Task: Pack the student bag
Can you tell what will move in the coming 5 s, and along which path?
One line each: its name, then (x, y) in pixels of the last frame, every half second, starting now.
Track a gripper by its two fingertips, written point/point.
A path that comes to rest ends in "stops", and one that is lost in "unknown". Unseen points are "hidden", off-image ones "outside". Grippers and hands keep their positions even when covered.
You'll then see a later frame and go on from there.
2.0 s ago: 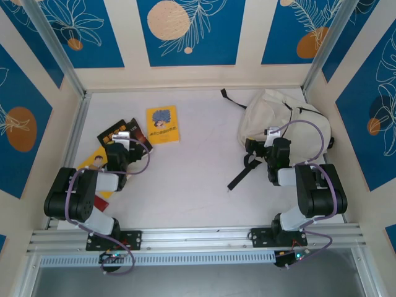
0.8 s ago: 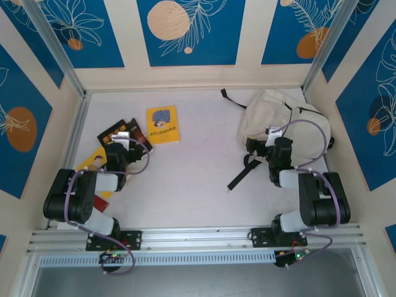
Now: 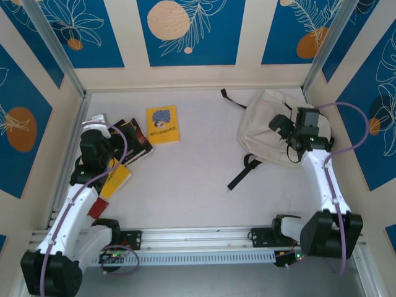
cream backpack: (284, 127) (284, 127) (282, 127) (257, 129) (256, 131) (252, 133) (236, 142) (225, 144) (224, 143) (220, 141) (217, 142)
robot's left gripper: (105, 130)/(127, 124) (110, 137)/(132, 131) (111, 138)/(132, 132) (113, 139)/(134, 133) (116, 140)/(137, 134) (123, 140)/(143, 135) (150, 150)/(168, 146) (183, 157)/(194, 155) (193, 162)/(199, 161) (183, 153)/(189, 153) (194, 148)/(204, 148)
robot's right gripper: (276, 123)/(294, 137) (275, 144)/(283, 152) (271, 148)/(278, 155) (225, 142)/(232, 148) (264, 130)/(276, 141) (265, 142)/(275, 156) (221, 159)/(231, 173) (217, 152)/(228, 164) (248, 151)/(259, 161) (238, 159)/(248, 167) (232, 155)/(242, 163)

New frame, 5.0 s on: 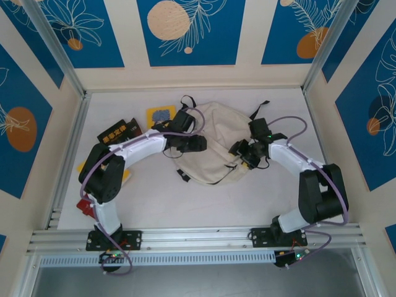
cream backpack: (217, 142) (217, 142) (217, 142) (217, 142) (217, 142) (217, 142) (217, 142) (217, 142) (217, 142) (218, 142) (227, 147)
robot's left gripper: (195, 148)/(205, 148) (221, 162)/(231, 162) (224, 165)/(233, 164) (226, 167)/(232, 166) (227, 168)/(231, 167) (229, 166)/(229, 166) (222, 168)/(222, 168) (207, 175)/(207, 175) (194, 173)/(194, 173) (211, 172)/(211, 172) (234, 171)/(234, 171)
robot's right gripper: (232, 154)/(242, 163) (248, 155)/(257, 165) (248, 157)/(257, 167) (245, 158)/(253, 167) (238, 160)/(244, 167) (238, 161)/(244, 167) (239, 160)/(245, 167) (240, 160)/(246, 167) (240, 159)/(247, 166) (240, 159)/(248, 170) (241, 165)/(250, 180)

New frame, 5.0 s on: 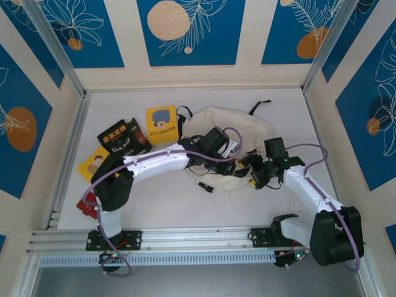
cream backpack: (227, 147) (227, 147) (226, 147) (226, 146) (227, 147) (230, 148) (234, 150) stops
robot's left gripper: (234, 171)/(234, 171) (232, 173)/(232, 173) (220, 174)/(220, 174) (201, 170)/(201, 170) (192, 165)/(192, 165) (212, 163)/(212, 164) (233, 167)/(233, 167) (230, 171)/(230, 171) (215, 171)/(215, 171) (201, 169)/(201, 169) (190, 162)/(190, 162)
robot's right gripper: (241, 166)/(250, 180) (237, 166)/(243, 179) (240, 171)/(242, 175) (244, 173)/(246, 177) (248, 173)/(250, 176) (246, 166)/(256, 182) (249, 166)/(258, 187) (244, 168)/(248, 184) (245, 176)/(247, 182) (246, 179)/(247, 182) (247, 180)/(248, 182)

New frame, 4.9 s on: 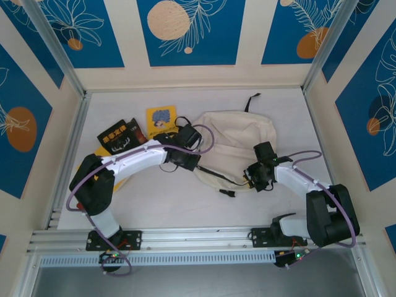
robot's left gripper: (191, 163)/(192, 163) (190, 161)/(190, 161) (191, 161)/(191, 161) (192, 161)/(192, 161) (194, 159)/(194, 159) (195, 159)/(195, 159) (199, 158)/(199, 158) (198, 158)/(198, 158) (196, 156)/(196, 156) (195, 153)/(195, 153) (178, 139)/(190, 141)
robot's right gripper: (247, 180)/(248, 182) (244, 172)/(253, 182) (231, 159)/(241, 166) (221, 163)/(232, 167) (205, 167)/(211, 169) (205, 169)/(208, 169) (208, 174)/(208, 174) (208, 177)/(209, 177) (210, 177)/(210, 177) (214, 169)/(215, 169) (209, 161)/(209, 162)

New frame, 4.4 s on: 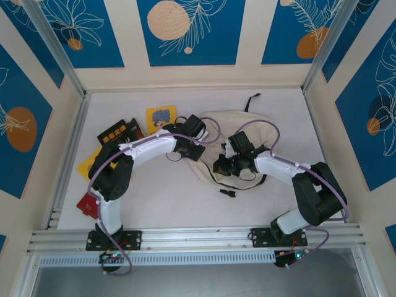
cream backpack: (233, 150) (232, 147) (231, 145) (230, 142) stops
yellow book with boy illustration: (104, 171) (104, 171) (104, 171) (104, 171) (104, 171) (104, 171) (104, 171) (104, 172) (107, 172) (127, 177) (134, 182)
robot's left gripper: (195, 154)/(195, 154) (185, 145)/(193, 147) (173, 144)/(185, 144) (185, 150)/(193, 148) (187, 150)/(187, 150) (182, 153)/(188, 151) (145, 143)/(161, 137) (112, 171)/(129, 159) (119, 176)/(133, 166) (140, 176)/(155, 168) (145, 173)/(162, 165)
robot's right gripper: (214, 171)/(214, 171) (212, 164)/(212, 164) (203, 144)/(203, 144) (203, 142)/(203, 142) (211, 143)/(212, 143) (213, 142)/(213, 142) (196, 141)/(211, 145) (176, 152)/(191, 156) (168, 148)/(183, 153) (175, 151)/(190, 156) (182, 154)/(197, 157)

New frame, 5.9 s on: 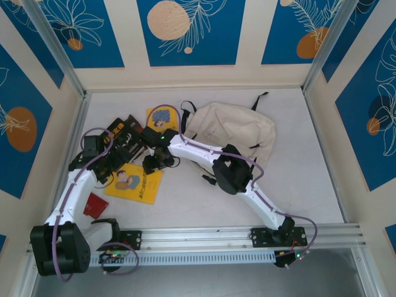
yellow book with boy illustration: (134, 183) (140, 185) (163, 189) (165, 189) (165, 189) (165, 189) (165, 188) (166, 186) (165, 182) stops
robot's left gripper: (110, 173)/(126, 157) (110, 173)/(126, 157) (117, 177)/(132, 162) (126, 183)/(141, 170) (137, 185)/(150, 175) (139, 186)/(152, 177) (138, 186)/(149, 179) (146, 179)/(151, 176) (149, 166)/(156, 163) (144, 180)/(156, 175) (147, 184)/(159, 179)
robot's right gripper: (150, 172)/(162, 167) (160, 177)/(172, 172) (184, 189)/(197, 184) (173, 174)/(184, 172) (177, 173)/(186, 172) (180, 173)/(190, 173) (176, 174)/(187, 174) (179, 182)/(186, 181) (178, 183)/(183, 183) (178, 179)/(184, 179) (178, 178)/(184, 179)

